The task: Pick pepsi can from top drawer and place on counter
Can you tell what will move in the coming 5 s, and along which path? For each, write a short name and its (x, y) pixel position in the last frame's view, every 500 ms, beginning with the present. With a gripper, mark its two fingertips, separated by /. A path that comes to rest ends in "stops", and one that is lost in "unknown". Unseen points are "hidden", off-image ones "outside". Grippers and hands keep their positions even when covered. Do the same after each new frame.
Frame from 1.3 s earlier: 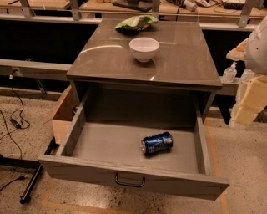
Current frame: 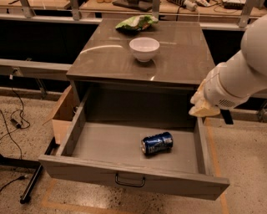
robot gripper with yellow fingers: (191, 102)/(189, 113) (185, 112)/(184, 120) (178, 120)/(177, 126) (168, 123)/(172, 136) (159, 117)/(173, 153) (150, 111)/(174, 161) (144, 113)/(169, 160) (146, 115)/(170, 161) (148, 121)/(168, 160) (150, 127)/(165, 157) (154, 131)/(161, 147)

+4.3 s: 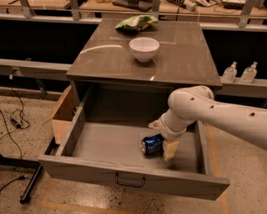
blue pepsi can: (157, 143) (158, 142) (163, 133) (180, 122) (187, 103) (189, 79) (190, 56) (187, 48) (180, 52) (172, 59) (170, 60)
robot gripper with yellow fingers: (149, 126)/(166, 160) (153, 130)/(162, 150) (159, 124)/(164, 140) (177, 111)/(181, 129) (185, 92)/(188, 110) (187, 68)/(189, 87) (189, 45)/(190, 64) (185, 38)/(187, 55) (178, 43)/(180, 58) (170, 50)/(172, 64) (169, 52)/(170, 66)

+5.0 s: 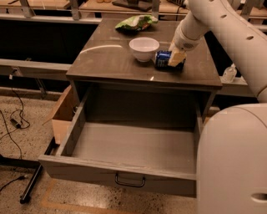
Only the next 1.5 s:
robot gripper with yellow fingers: (169, 52)/(170, 66) (169, 49)/(170, 70) (176, 42)/(176, 75) (184, 37)/(182, 79)

